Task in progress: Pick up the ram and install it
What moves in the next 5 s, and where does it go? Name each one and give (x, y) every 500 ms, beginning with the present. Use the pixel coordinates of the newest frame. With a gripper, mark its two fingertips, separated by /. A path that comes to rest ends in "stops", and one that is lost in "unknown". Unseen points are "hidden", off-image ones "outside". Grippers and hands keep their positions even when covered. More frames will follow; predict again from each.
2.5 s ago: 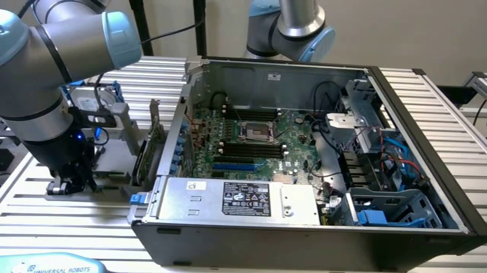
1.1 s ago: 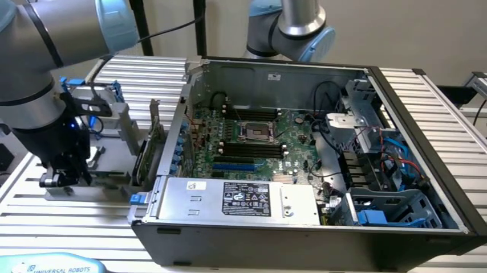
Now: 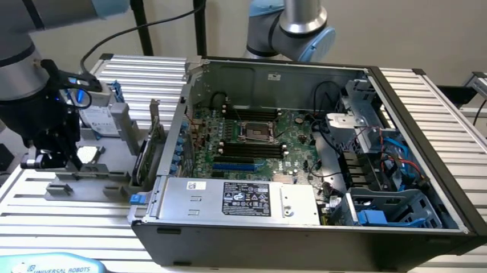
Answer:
green RAM stick: (70, 167) (68, 160) (68, 154) (69, 147) (75, 142) (80, 136) (86, 131) (95, 127) (107, 124) (118, 121) (130, 118)
gripper: (75, 167)/(74, 168) (72, 159)/(71, 161) (73, 152)/(72, 154) (75, 145)/(74, 147) (80, 139)/(79, 141) (86, 134)/(85, 136) (94, 129)/(93, 131) (103, 124)/(102, 125) (113, 119)/(112, 121) (126, 116)/(125, 118) (139, 114)/(139, 116)

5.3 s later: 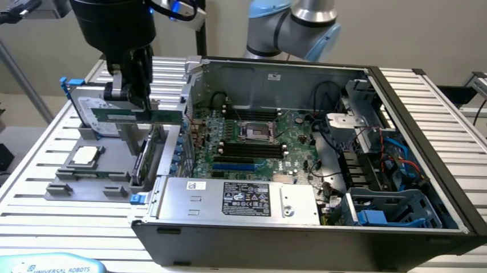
green RAM stick: (137, 116) (151, 116) (165, 116) (179, 115) (192, 115) (206, 115) (219, 114) (228, 110) (237, 106) (240, 100) (245, 95)
gripper: (148, 114)/(147, 116) (162, 114)/(162, 116) (176, 114)/(175, 116) (189, 114)/(189, 116) (202, 114)/(202, 116) (215, 114)/(215, 115) (229, 113)/(229, 114) (238, 110)/(239, 111) (244, 104)/(244, 106) (247, 98)/(247, 99) (251, 92)/(251, 93)

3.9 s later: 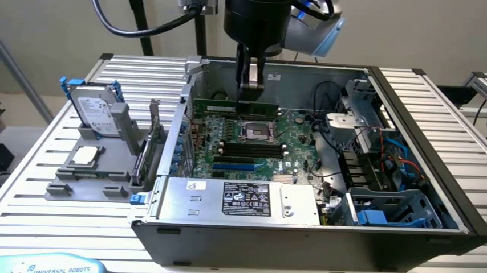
green RAM stick: (236, 107) (240, 101) (244, 96) (250, 91) (255, 92) (260, 92) stops
gripper: (243, 106)/(243, 107) (246, 99)/(247, 101) (250, 93)/(250, 94) (256, 89)/(256, 90) (265, 89)/(265, 90) (270, 91)/(270, 92) stops

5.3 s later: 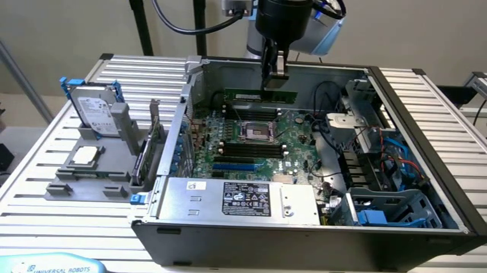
green RAM stick: (260, 96) (259, 99) (258, 103) (258, 106) (257, 110) (257, 113) (257, 117) (257, 120) (257, 124) (257, 127) (256, 130)
gripper: (265, 94)/(265, 96) (264, 98)/(264, 99) (263, 102)/(263, 103) (263, 106)/(263, 107) (262, 109)/(262, 110) (262, 113)/(262, 114) (262, 116)/(262, 117) (261, 119)/(262, 121) (261, 123)/(261, 124) (261, 126)/(261, 127) (261, 129)/(261, 130)

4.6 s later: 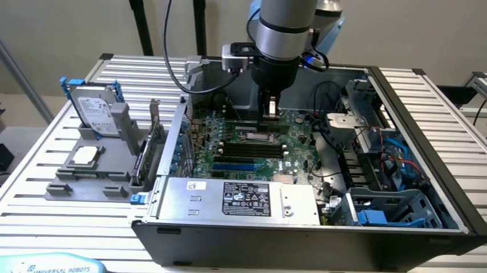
green RAM stick: (256, 127) (256, 131) (256, 134) (256, 136) (256, 139) (255, 141) (254, 143) stops
gripper: (261, 127)/(261, 128) (261, 130)/(261, 131) (260, 133)/(261, 134) (260, 135)/(260, 137) (260, 138)/(260, 139) (260, 140)/(261, 142) (259, 142)/(260, 143) stops

